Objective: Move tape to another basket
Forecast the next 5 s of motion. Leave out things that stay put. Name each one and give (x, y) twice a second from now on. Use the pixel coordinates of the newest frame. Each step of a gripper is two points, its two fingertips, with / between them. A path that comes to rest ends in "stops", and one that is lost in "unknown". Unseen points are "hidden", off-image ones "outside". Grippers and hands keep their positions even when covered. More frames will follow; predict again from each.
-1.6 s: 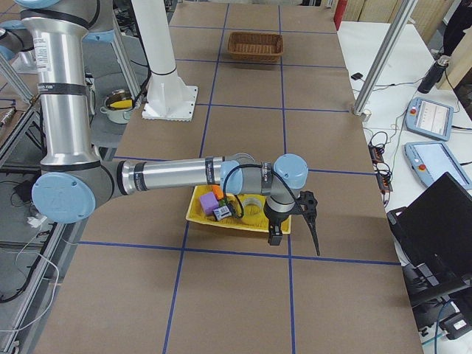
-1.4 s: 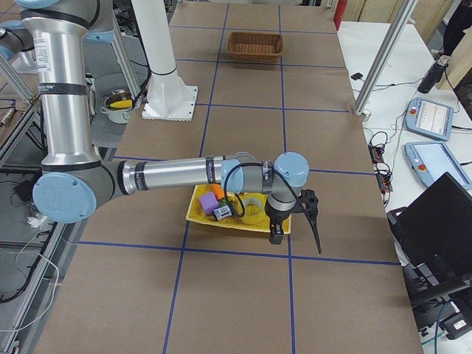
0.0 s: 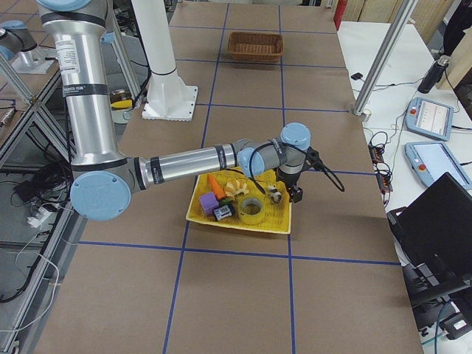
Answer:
yellow tape roll: (251, 210) (251, 210) (251, 210) (251, 210) (250, 212) (253, 200) (258, 183) (268, 158) (285, 122) (271, 91) (258, 60)
right gripper: (296, 201)/(297, 195) (288, 208)/(290, 203) (279, 215)/(283, 210) (271, 221)/(276, 216) (265, 221)/(271, 217) (266, 210)/(272, 207) (269, 196)/(274, 192) (279, 170)/(283, 167) (298, 131)/(301, 128) (280, 99)/(283, 97) (261, 68)/(265, 67)

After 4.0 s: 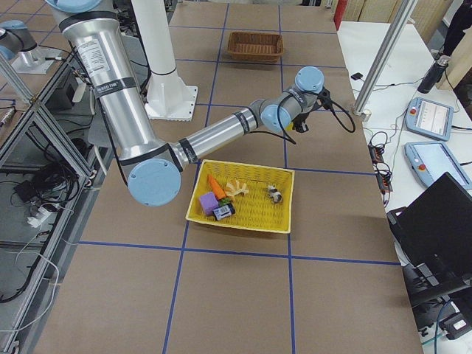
yellow tape roll: (285, 122) (271, 91) (258, 60) (248, 41) (243, 36) (239, 32) (237, 32) (235, 33) (234, 34) (236, 35) (253, 39)
right gripper: (298, 131)/(301, 128) (280, 99)/(283, 97) (261, 68)/(265, 67) (249, 48)/(252, 49) (243, 44)/(246, 47) (238, 40)/(239, 45) (236, 40)/(236, 45) (233, 40)/(233, 46) (233, 44)/(234, 49) (240, 54)/(242, 59) (276, 98)/(277, 95)
left gripper: outside outside outside (271, 26)/(277, 19) (257, 24)/(261, 17) (243, 22)/(245, 14) (239, 24)/(240, 16) (236, 26)/(237, 19) (236, 28)/(236, 21) (238, 29)/(238, 22) (254, 33)/(254, 28)

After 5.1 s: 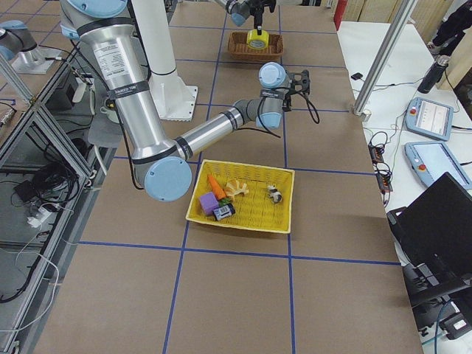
yellow tape roll: (257, 40) (260, 39) (262, 39) (264, 39) (266, 39) (267, 46) stops
right gripper: (286, 111)/(288, 105) (308, 138)/(310, 134) (312, 164)/(317, 160) (304, 187)/(310, 182) (296, 189)/(303, 185) (291, 192)/(297, 188) (282, 205)/(288, 201) (274, 218)/(279, 214) (268, 229)/(272, 225) (267, 235)/(271, 230) (268, 238)/(272, 233)
left gripper: (259, 35)/(259, 30) (260, 38)/(260, 33) (262, 40)/(262, 35) (263, 41)/(263, 36) (265, 41)/(265, 36) (267, 42)/(268, 36) outside outside outside outside outside

